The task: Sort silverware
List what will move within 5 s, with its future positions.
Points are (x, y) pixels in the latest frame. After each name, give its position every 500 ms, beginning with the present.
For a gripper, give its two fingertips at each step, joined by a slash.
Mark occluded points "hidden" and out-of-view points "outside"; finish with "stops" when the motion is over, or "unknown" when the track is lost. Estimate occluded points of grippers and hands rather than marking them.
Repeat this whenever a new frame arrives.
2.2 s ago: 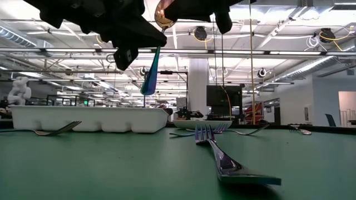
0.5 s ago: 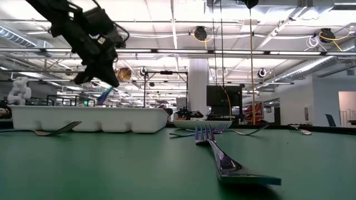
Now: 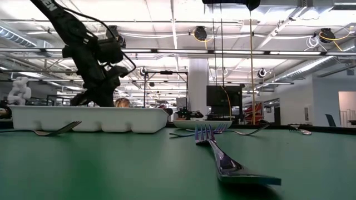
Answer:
robot's left gripper: (112, 114)/(112, 114) (109, 118)/(112, 116) (100, 117)/(104, 115) (113, 95)/(116, 92) (100, 56)/(100, 51) (67, 45)/(61, 38) (32, 89)/(21, 86) (29, 117)/(19, 118) (32, 124)/(22, 125) (28, 131)/(18, 134) (24, 137)/(14, 139)
robot's right gripper: outside/(204, 1) outside/(205, 3) outside/(205, 3) outside/(207, 6) outside outside stops

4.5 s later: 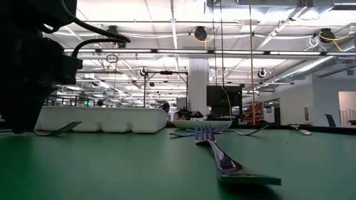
iridescent fork: (38, 131) (37, 131) (36, 131) (50, 118) (73, 97) (96, 76) (100, 85) (89, 91) (78, 101) hidden hidden
robot's left gripper: (28, 131)/(18, 134) (24, 137)/(14, 139) (23, 140)/(12, 142) (21, 141)/(18, 141) (49, 104)/(48, 104) (109, 77)/(109, 77) (116, 86)/(117, 86) (82, 91)/(83, 91) (75, 100)/(76, 100) (65, 110)/(66, 110) (70, 112)/(70, 112)
robot's right gripper: outside outside outside outside outside outside outside outside outside/(245, 0) stops

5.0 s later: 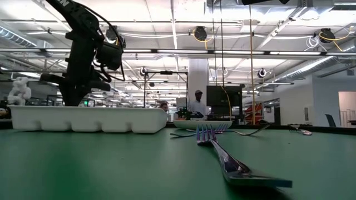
robot's left gripper: (69, 112)/(70, 112) (66, 112)/(74, 113) (71, 104)/(79, 105) (114, 93)/(122, 89) (161, 59)/(167, 43) (196, 82)/(202, 69) (208, 102)/(216, 98) (203, 120)/(210, 118) (205, 119)/(213, 118) (201, 137)/(209, 138) (202, 137)/(203, 138)
robot's right gripper: outside/(243, 2) outside/(243, 2) outside/(244, 2) outside/(245, 5) outside/(245, 5) outside/(266, 3) (297, 11)/(294, 21) (311, 39)/(308, 45) (307, 37)/(305, 43) stops

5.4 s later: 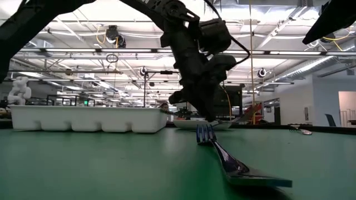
iridescent fork: (214, 117) (194, 106) (174, 94) (155, 79) (139, 48) (118, 50) (94, 75) hidden hidden hidden hidden
iridescent fork: (205, 117) (206, 122) (208, 127) (210, 132) stops
robot's left gripper: (210, 122)/(211, 121) (187, 118)/(187, 118) (164, 112)/(165, 112) (167, 86)/(168, 86) (147, 51)/(148, 51) (128, 31)/(129, 31) (98, 64)/(98, 64) (69, 102)/(69, 102) (63, 113)/(64, 113) (62, 113)/(66, 113) (70, 107)/(76, 107)
robot's right gripper: (307, 37)/(304, 43) (307, 37)/(304, 42) (307, 37)/(304, 42) (307, 37)/(304, 42) (308, 37)/(304, 42) (306, 33)/(303, 40) (304, 28)/(301, 37) (302, 27)/(299, 35) (302, 27)/(299, 35) (298, 28)/(296, 36) (297, 28)/(296, 36)

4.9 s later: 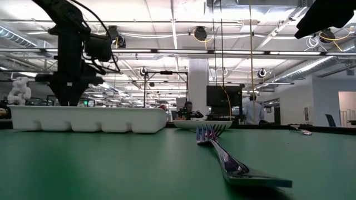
iridescent fork: hidden hidden hidden hidden hidden hidden hidden hidden hidden (340, 67) (304, 52)
robot's left gripper: (64, 110)/(72, 111) (94, 91)/(100, 90) (150, 66)/(153, 61) (182, 86)/(184, 84) (233, 48)/(236, 41) outside outside outside outside (203, 8)/outside (198, 17)/(202, 6)
robot's right gripper: (297, 28)/(296, 37) (297, 28)/(296, 36) (295, 26)/(294, 34) (296, 26)/(295, 35) (308, 34)/(305, 43) outside outside outside outside outside (300, 48)/(300, 48)

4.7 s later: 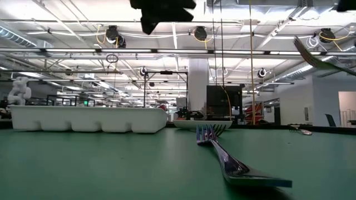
iridescent fork: (340, 67) (280, 42) (247, 36) (235, 37) (227, 35) (219, 34) (208, 36) (190, 31) (136, 36) (92, 60) (76, 80)
robot's left gripper: (193, 19)/(195, 8) (206, 18)/(211, 6) (215, 25)/(221, 14) (218, 23)/(224, 12) (216, 22)/(222, 11) (214, 23)/(220, 13) (215, 23)/(216, 22) (200, 15)/(201, 15) (149, 27)/(149, 27) (97, 65)/(97, 65) (81, 84)/(81, 84)
robot's right gripper: outside (271, 32)/(271, 32) (237, 26)/(237, 26) (227, 31)/(227, 31) (220, 30)/(220, 30) (212, 24)/(212, 24) (208, 29)/(208, 30) (211, 10)/(212, 14) outside/(222, 1) outside/(222, 1) (224, 2)/(224, 6)

